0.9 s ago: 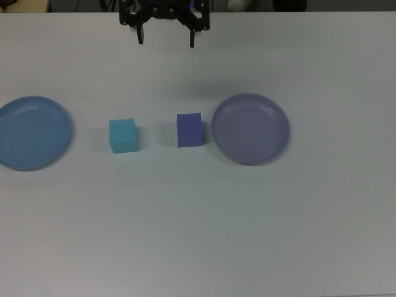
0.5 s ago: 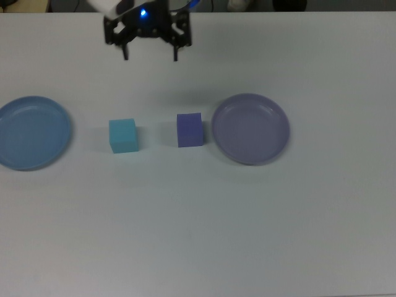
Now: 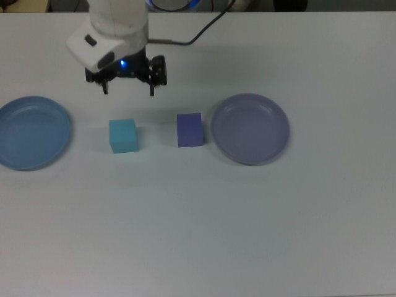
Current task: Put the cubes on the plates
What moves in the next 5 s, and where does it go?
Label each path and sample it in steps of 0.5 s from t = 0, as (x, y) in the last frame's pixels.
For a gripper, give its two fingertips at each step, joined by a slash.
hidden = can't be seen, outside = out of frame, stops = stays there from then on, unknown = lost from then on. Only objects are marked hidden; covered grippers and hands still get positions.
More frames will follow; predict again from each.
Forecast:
light blue cube: (124, 135) (120, 137) (117, 139) (116, 139) (124, 139) (119, 140) (82, 135) (24, 124) (35, 127) (28, 129) (28, 129)
gripper: (109, 92)/(151, 93) (95, 123)/(133, 127) (91, 137)/(128, 142) (79, 126)/(117, 133) (105, 131)/(142, 132) (105, 136)/(137, 136) (70, 129)/(93, 132) (16, 118)/(39, 122) (26, 120)/(62, 124) (105, 113)/(142, 111) (160, 121)/(195, 119)

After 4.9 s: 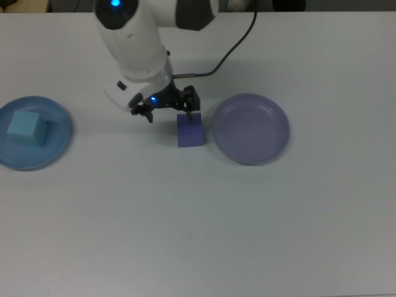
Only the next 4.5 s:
purple cube: (190, 130) (190, 130) (191, 128) (223, 120) (238, 123) (236, 128) stops
gripper: (153, 120)/(189, 118) (174, 127)/(208, 126) (178, 129)/(201, 128) (218, 113)/(240, 113) (226, 110)/(259, 110) (202, 67)/(244, 69) (128, 36)/(173, 40) (113, 44)/(158, 50) (112, 48)/(158, 53) (111, 47)/(157, 52)

